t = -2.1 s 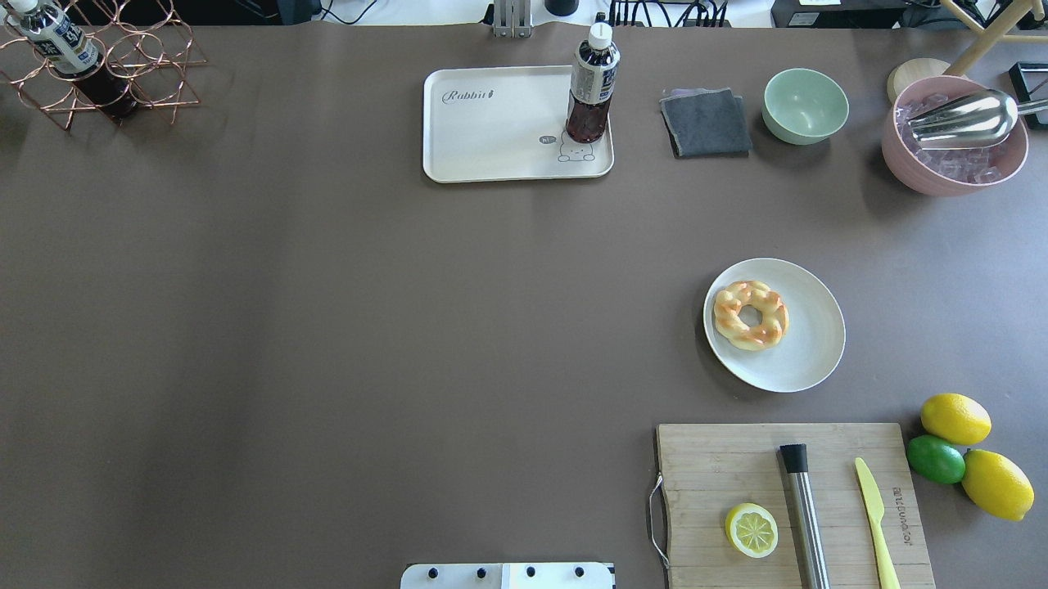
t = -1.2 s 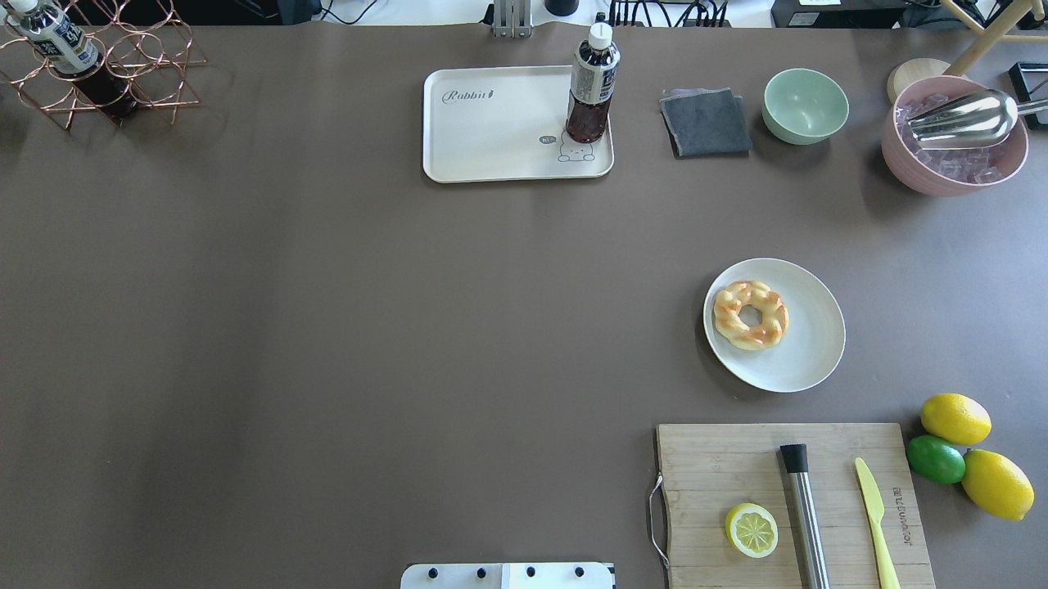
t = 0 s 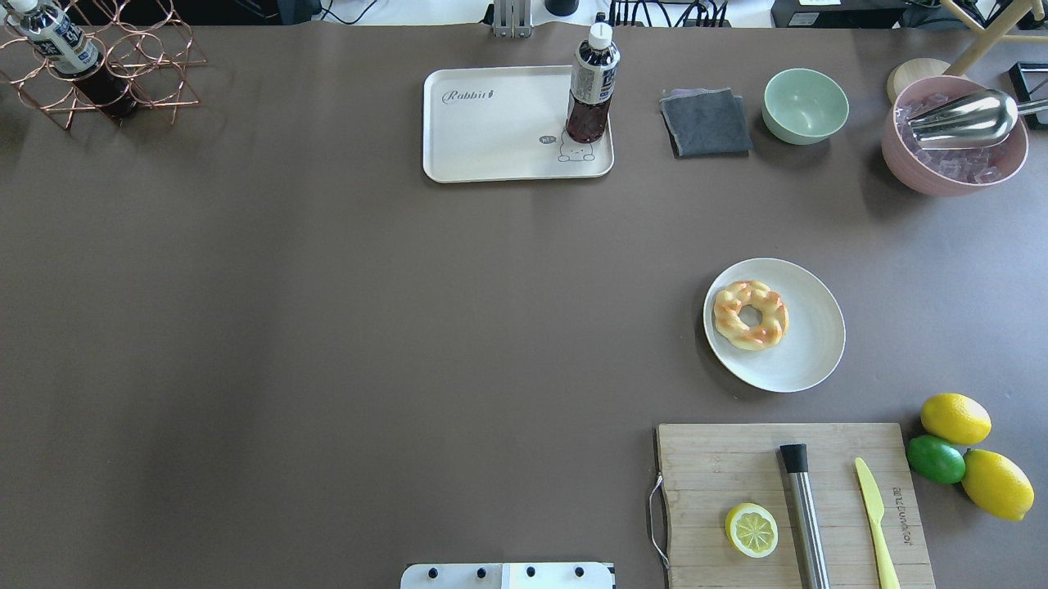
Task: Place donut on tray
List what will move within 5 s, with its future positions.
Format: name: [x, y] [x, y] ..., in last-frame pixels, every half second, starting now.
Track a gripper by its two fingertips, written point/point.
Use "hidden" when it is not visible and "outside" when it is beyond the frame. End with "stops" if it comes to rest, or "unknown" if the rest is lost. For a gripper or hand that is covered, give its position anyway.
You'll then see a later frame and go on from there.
white round plate: [775, 324] [775, 324] [775, 324] [775, 324] [775, 324] [775, 324] [775, 324] [775, 324] [759, 309] [719, 263] [639, 204]
golden braided donut: [750, 314] [750, 314] [750, 314] [750, 314] [750, 314] [750, 314] [750, 314] [750, 314] [737, 297] [698, 251] [620, 191]
robot's left gripper: outside outside outside outside outside/[33, 208] [41, 215]/[99, 218] [54, 213]/[111, 214] [59, 212]/[117, 212] [60, 213]/[117, 213] [72, 213]/[127, 214] [177, 200]/[230, 189]
robot's right gripper: outside outside outside [1021, 241]/outside [915, 243]/[969, 230] [827, 269]/[877, 261] [809, 292]/[857, 283] [804, 302]/[835, 295] [815, 303]/[817, 302] [783, 253]/[785, 253] [706, 203]/[709, 203]

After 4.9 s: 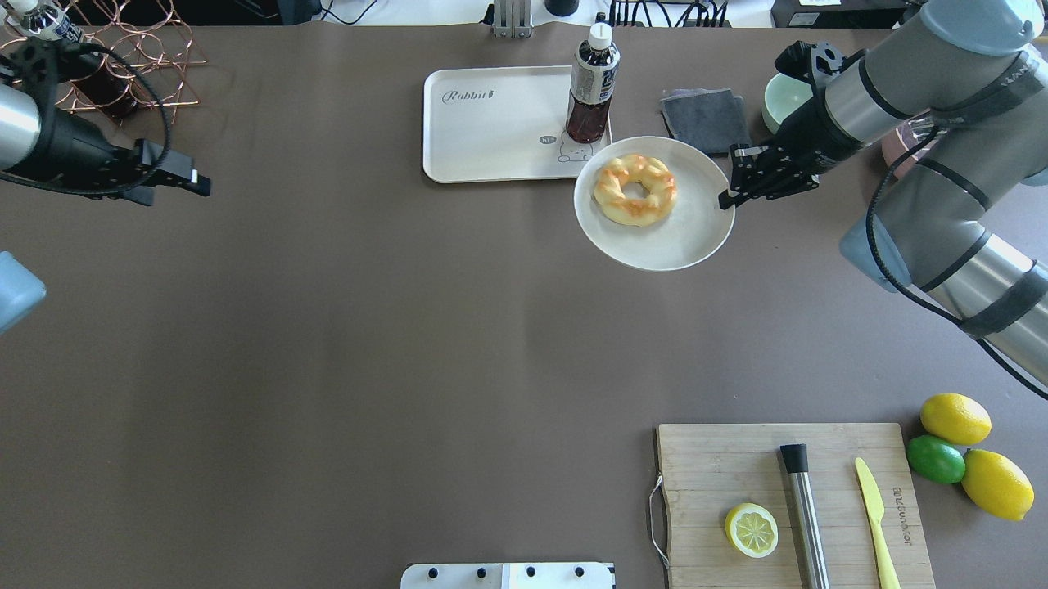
white round plate: [655, 203] [563, 211] [497, 225] [465, 233] [459, 234] [458, 233] [456, 235] [453, 238] [393, 235] [303, 229] [293, 222]
golden braided donut: [635, 190] [545, 196] [483, 207] [453, 215] [447, 216] [445, 215] [444, 217] [442, 222] [387, 219] [302, 215] [292, 208]
robot's left gripper: [148, 197]/[201, 190] [283, 213]/[337, 193] [325, 232]/[379, 215] [346, 243]/[400, 224] [366, 251]/[401, 239] [384, 249]/[388, 247] [383, 248]/[386, 247] [379, 250]/[382, 249] [347, 244]/[350, 243] [222, 243]/[225, 242] [199, 243]/[202, 241]
robot's right gripper: [722, 205]/[724, 206] [629, 212]/[632, 212] [568, 234]/[570, 234] [537, 239]/[540, 240] [533, 239]/[536, 240] [533, 239]/[536, 239] [527, 235]/[540, 238] [503, 218]/[560, 235] [560, 181]/[624, 206] [701, 186]/[760, 205] [872, 198]/[934, 200]

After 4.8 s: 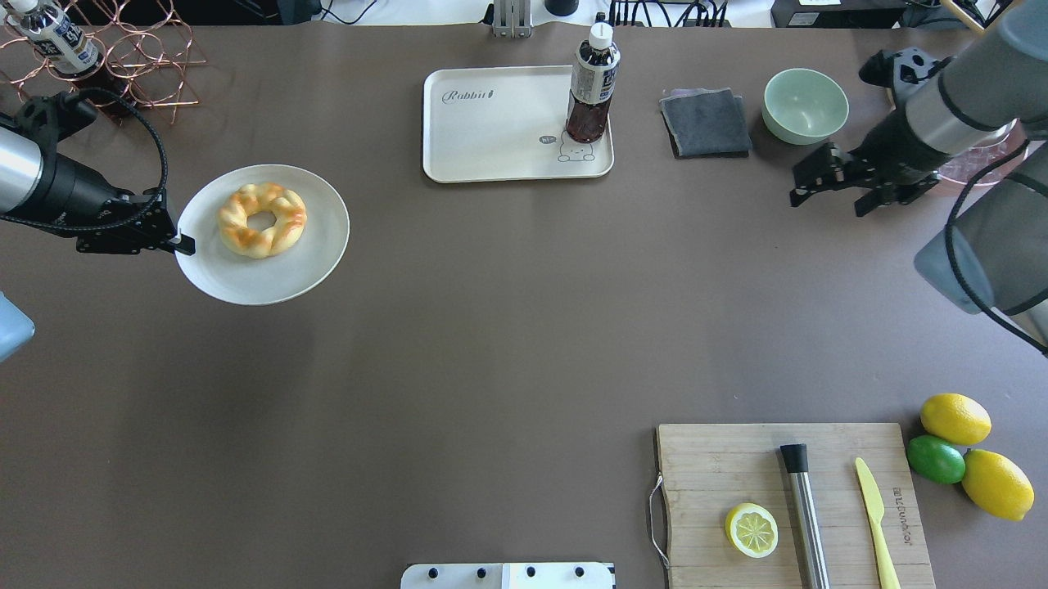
white round plate: [262, 234] [334, 206] [439, 181] [468, 122] [485, 98] [493, 104] [496, 115] stops
golden braided donut: [262, 219] [331, 193] [428, 170] [453, 116] [470, 95] [478, 102] [481, 113] stops
robot's left gripper: [191, 249]/[193, 247] [259, 224]/[262, 223] [378, 207]/[381, 206] [411, 158]/[413, 155] [448, 141]/[450, 138] [453, 142]/[455, 140] [452, 154]/[459, 145] [435, 164]/[468, 126] [337, 154]/[380, 121] [163, 114]/[219, 96] outside/[14, 130]
robot's right gripper: [791, 202]/[851, 211] [965, 192]/[1031, 189] outside outside outside outside outside outside outside outside outside

